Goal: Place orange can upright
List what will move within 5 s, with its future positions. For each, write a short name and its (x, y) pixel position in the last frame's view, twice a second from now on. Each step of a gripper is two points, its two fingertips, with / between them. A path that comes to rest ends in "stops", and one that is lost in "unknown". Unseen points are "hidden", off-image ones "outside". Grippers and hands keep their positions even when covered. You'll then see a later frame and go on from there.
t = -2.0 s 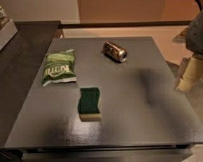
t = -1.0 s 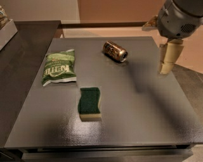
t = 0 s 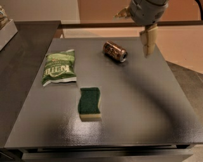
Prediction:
robot gripper: (147, 57)/(114, 18) (151, 52)/(110, 23) (154, 50)/(108, 31) (152, 50)/(106, 36) (152, 49)/(106, 36) (150, 46)/(105, 39) (148, 45)/(105, 44) (147, 45)/(105, 50) (144, 44)/(105, 54) (141, 44)/(105, 56) (138, 44)/(105, 58)

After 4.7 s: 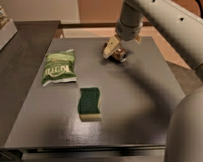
orange soda can: (115, 52) (115, 52) (115, 52) (115, 52) (115, 52) (116, 51) (117, 50) (116, 49) (114, 48) (113, 47) (112, 46)
robot gripper: (139, 43)/(105, 57) (138, 44)/(105, 58) (136, 45)/(105, 59) (135, 46)/(105, 59) (132, 47)/(107, 59) (128, 50)/(112, 58) (128, 49)/(113, 57) (126, 49)/(110, 54) (124, 50)/(106, 52) (123, 51)/(104, 49) (121, 52)/(102, 46)

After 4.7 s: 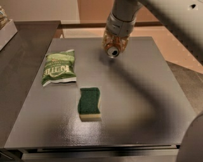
orange soda can: (113, 46) (111, 45) (110, 45) (112, 45) (116, 45) (123, 42) (127, 38) (127, 34) (126, 33) (126, 34) (123, 36)
robot gripper: (122, 51)/(103, 48) (120, 53)/(102, 45) (118, 53)/(101, 44) (119, 54)/(103, 44) (120, 56)/(108, 41) (125, 53)/(115, 36) (128, 49)/(119, 30) (128, 45)/(120, 24) (126, 44)/(119, 22) (125, 44)/(118, 22) (122, 45)/(116, 22)

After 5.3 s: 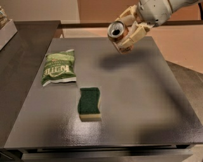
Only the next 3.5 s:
orange soda can: (120, 37) (115, 44) (112, 49) (112, 54) (115, 58) (116, 60) (118, 62) (118, 62)
robot gripper: (120, 47)/(115, 23) (113, 52)/(110, 28) (110, 56)/(108, 34) (109, 59)/(110, 39) (112, 62)/(116, 43) (112, 63)/(118, 46) (114, 64)/(121, 48) (113, 64)/(122, 49)

